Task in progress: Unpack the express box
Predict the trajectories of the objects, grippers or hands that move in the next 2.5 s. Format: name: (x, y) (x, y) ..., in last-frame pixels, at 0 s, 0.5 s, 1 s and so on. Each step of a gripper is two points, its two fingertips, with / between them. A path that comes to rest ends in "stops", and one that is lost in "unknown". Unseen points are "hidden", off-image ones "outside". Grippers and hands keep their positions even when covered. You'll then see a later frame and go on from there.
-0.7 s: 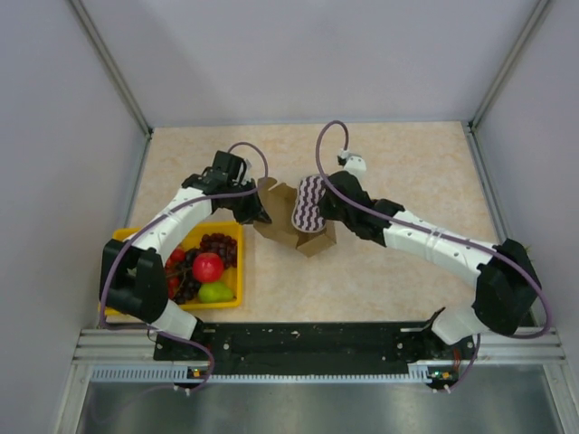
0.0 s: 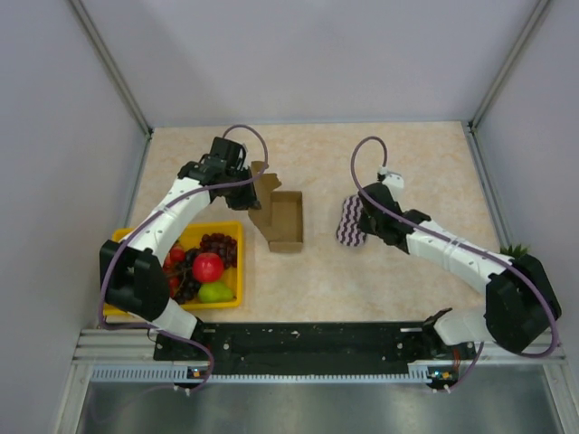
purple and white zigzag sponge: (352, 221) (356, 242) stops
robot's left gripper: (257, 208)/(260, 207) (248, 207)/(262, 204) (241, 200)/(266, 196) (221, 189)/(252, 184) (191, 217)/(223, 209) (177, 235)/(210, 233)
robot's right gripper: (363, 220)/(364, 220) (362, 236)/(372, 238) (361, 223)/(388, 228) (377, 210)/(411, 217) (421, 201)/(459, 210) (453, 212)/(492, 219)

